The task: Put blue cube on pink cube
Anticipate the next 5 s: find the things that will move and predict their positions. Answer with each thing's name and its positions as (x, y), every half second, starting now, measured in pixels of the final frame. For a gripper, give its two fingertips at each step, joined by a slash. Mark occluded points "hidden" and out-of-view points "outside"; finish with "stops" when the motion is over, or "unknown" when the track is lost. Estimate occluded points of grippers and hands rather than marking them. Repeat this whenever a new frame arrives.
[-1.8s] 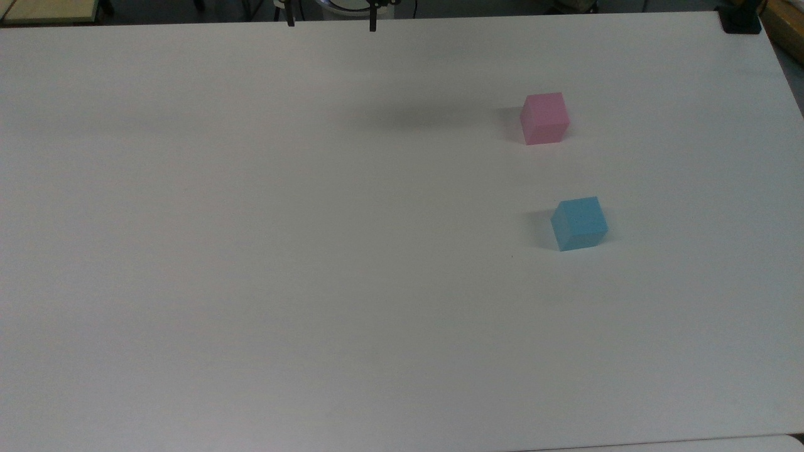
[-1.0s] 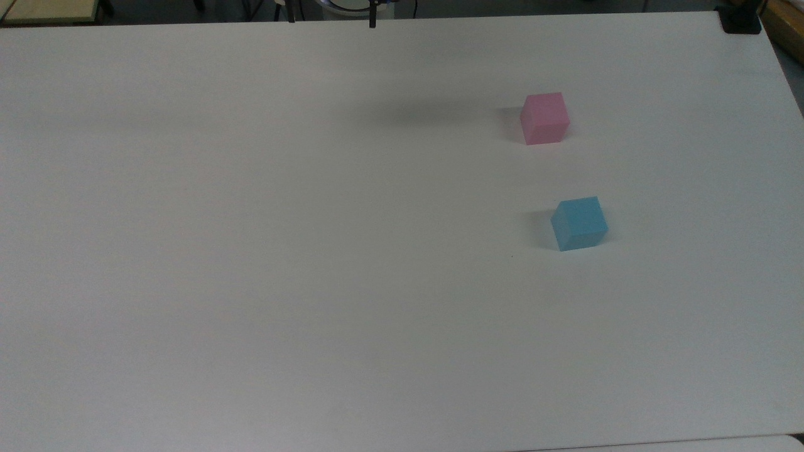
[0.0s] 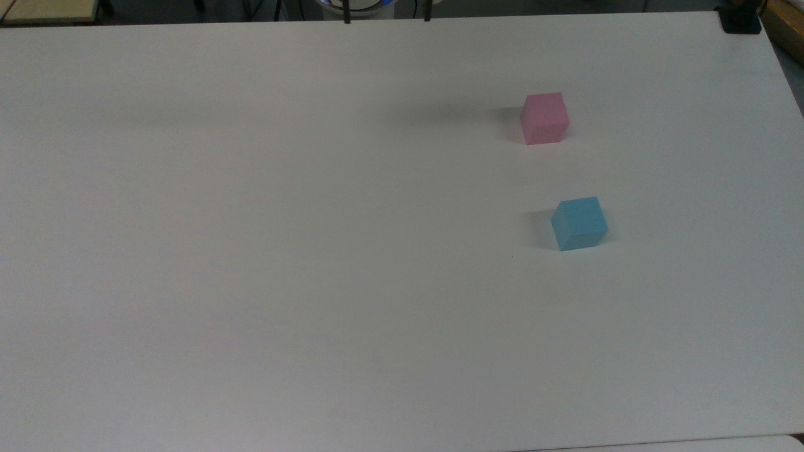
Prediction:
blue cube: (579, 223) (579, 223) (579, 223) (579, 223) (579, 223) (579, 223) (581, 224) (587, 224) (595, 210) (605, 178) (595, 140)
gripper: (353, 19)/(425, 17) (465, 9)/(535, 8) (551, 63)/(614, 56) (572, 122)/(633, 114) (565, 185)/(619, 177) (563, 206)/(615, 198) (560, 221)/(610, 213) (569, 225)/(601, 220) (578, 208)/(613, 203) (582, 181)/(620, 176) (571, 142)/(611, 138)

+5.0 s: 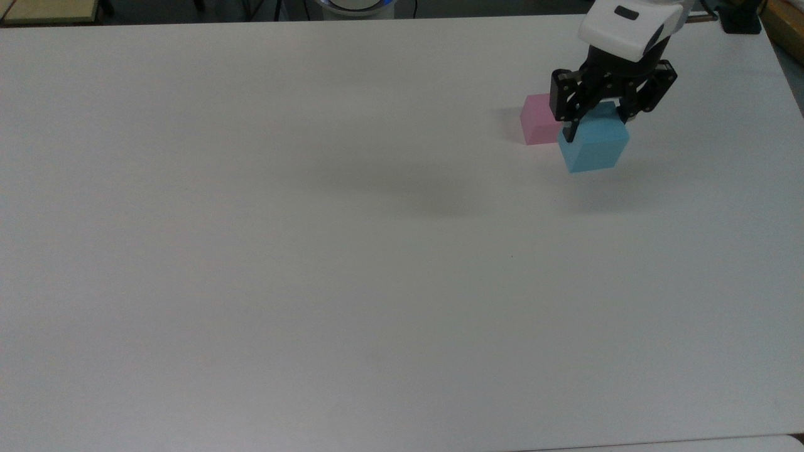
blue cube: (594, 137) (569, 60) (571, 38) (564, 63) (560, 83) (557, 95) stops
gripper: (569, 139)/(610, 135) (546, 64)/(586, 59) (552, 40)/(588, 36) (547, 65)/(581, 62) (544, 84)/(577, 81) (542, 96)/(574, 93) (534, 94)/(583, 89) (535, 84)/(588, 80) (541, 31)/(600, 29) (455, 14)/(522, 13) (322, 11)/(395, 10)

